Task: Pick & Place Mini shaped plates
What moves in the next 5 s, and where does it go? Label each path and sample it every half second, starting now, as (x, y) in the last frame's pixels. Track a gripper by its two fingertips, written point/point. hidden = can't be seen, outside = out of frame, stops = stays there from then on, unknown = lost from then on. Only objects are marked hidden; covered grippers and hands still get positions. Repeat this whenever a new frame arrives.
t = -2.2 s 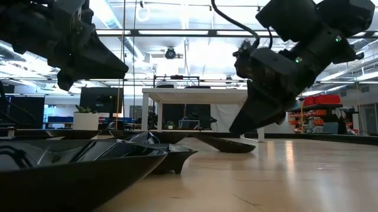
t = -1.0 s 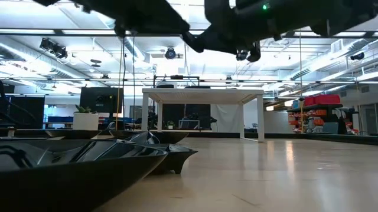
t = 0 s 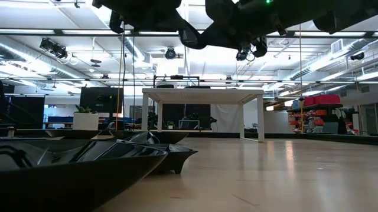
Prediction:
black teardrop mini plate: (192, 37) (182, 40) (170, 51) (164, 74) (165, 83) stops
black oval mini plate: (73, 134) (73, 134) (73, 134) (73, 134) (73, 134) (73, 134) (73, 134) (73, 134) (73, 134) (91, 119) (122, 95)
robot's left gripper: (177, 31)/(184, 28) (178, 30)/(179, 30) (168, 24)/(168, 24) (164, 74)/(165, 74) (166, 81)/(167, 81) (161, 79)/(164, 77) (131, 70)/(133, 68) (50, 122)/(56, 123) (54, 134)/(65, 135) (63, 131)/(63, 131) (96, 79)/(96, 78)
robot's right gripper: (199, 40)/(199, 40) (199, 34)/(203, 36) (209, 36)/(215, 38) (198, 40)/(203, 45) (198, 41)/(204, 45) (198, 41)/(203, 45) (198, 45)/(204, 49) (199, 48)/(204, 52) (199, 48)/(204, 52) (199, 49)/(204, 53) (182, 9)/(184, 21)

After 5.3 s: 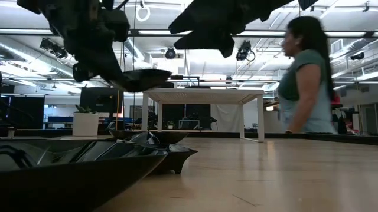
black oval mini plate: (141, 80) (152, 75) (163, 70) (176, 65) (198, 73) (195, 87) (194, 87) (194, 87) (194, 87) hidden hidden
robot's left gripper: (123, 82)/(123, 81) (146, 69)/(146, 68) (148, 69)/(149, 64) (150, 25)/(153, 12) (141, 47)/(146, 41) (143, 51)/(149, 45) (143, 51)/(148, 45) (142, 53)/(148, 46) (132, 69)/(137, 62) (117, 75)/(122, 69) (119, 74)/(123, 68)
robot's right gripper: (172, 33)/(177, 48) (168, 68)/(175, 76) (169, 67)/(169, 67) (189, 48)/(190, 48) (201, 74)/(201, 74) (199, 75)/(203, 78) (184, 40)/(191, 45) (230, 60)/(234, 58) (213, 76)/(214, 86) (154, 125)/(148, 133) (161, 142)/(157, 146)

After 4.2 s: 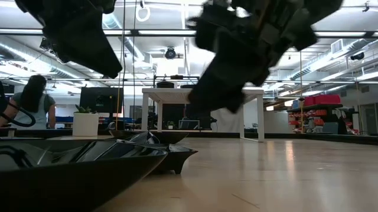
black square mini plate: (158, 158) (158, 158) (160, 155) (183, 109) (214, 42) (229, 74) (228, 81) (232, 84) (234, 88) (234, 88) (231, 89)
robot's left gripper: (117, 77)/(121, 70) (118, 75)/(122, 68) (119, 74)/(123, 67) (119, 74)/(123, 68) (121, 72)/(126, 66) (123, 69)/(129, 63) (125, 68)/(131, 62) (126, 67)/(132, 61) (126, 67)/(132, 61) stops
robot's right gripper: (190, 101)/(189, 112) (158, 137)/(152, 142) (162, 143)/(158, 146) (177, 126)/(177, 127) (221, 35)/(221, 35) (238, 71)/(238, 71) (237, 80)/(237, 80) (241, 80)/(242, 81) (236, 76)/(239, 78) (247, 86)/(250, 87) (234, 79)/(234, 79)

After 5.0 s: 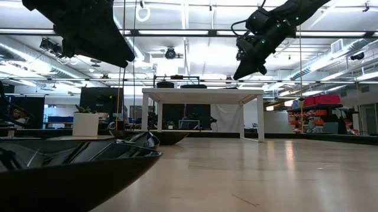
black square mini plate: (17, 143) (17, 143) (17, 143) (17, 143) (17, 143) (17, 143) (41, 137) (130, 85) (174, 54) (175, 49) (190, 57)
robot's left gripper: (127, 66)/(134, 59) (127, 66)/(134, 59) (136, 5)/outside outside (14, 125)/(21, 120) (40, 140)/(41, 138) (43, 134)/(43, 134) (122, 76)/(122, 76) (163, 49)/(164, 49) (167, 44)/(167, 44) (173, 30)/(177, 21)
robot's right gripper: (234, 79)/(234, 79) (211, 40)/(211, 40) outside (222, 23)/(221, 24) (217, 27)/(216, 28) (214, 30)/(213, 31) (214, 31)/(213, 31) (216, 20)/(215, 29) (193, 28)/(196, 40) (189, 43)/(191, 49) (197, 56)/(197, 57)

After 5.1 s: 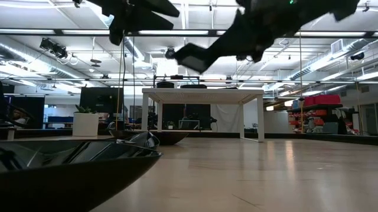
black square mini plate: (193, 58) (209, 69) (226, 79) (229, 86) (230, 88) (230, 88) (229, 87) (230, 86) (237, 86) stops
robot's left gripper: (173, 27)/(179, 16) (176, 48)/(183, 34) (177, 58)/(185, 46) stops
robot's right gripper: (207, 55)/(207, 55) (240, 53)/(240, 53) (231, 76)/(231, 76) (235, 83)/(236, 84) (229, 67)/(232, 71) (231, 87)/(231, 87) (226, 81)/(226, 81) (212, 85)/(213, 86) (225, 72)/(225, 73) (233, 82)/(234, 82) (233, 85)/(233, 85)

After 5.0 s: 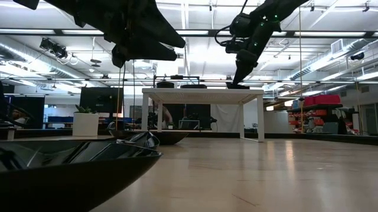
robot's left gripper: (177, 58)/(184, 45) (177, 58)/(184, 45) (177, 58)/(184, 45) (177, 58)/(184, 45) (177, 58)/(184, 45) (177, 58)/(184, 45) (177, 58)/(184, 45) (147, 66)/(153, 53) (108, 77)/(114, 67) (111, 75)/(117, 66) (111, 75)/(117, 65)
robot's right gripper: (233, 85)/(233, 85) (229, 79)/(229, 79) (233, 75)/(233, 75) (232, 76)/(232, 75) (233, 86)/(233, 85) (232, 84)/(232, 83) (231, 82)/(232, 80) (209, 36)/(207, 44) (176, 118)/(173, 115) (172, 138)/(171, 136) (185, 99)/(185, 99)

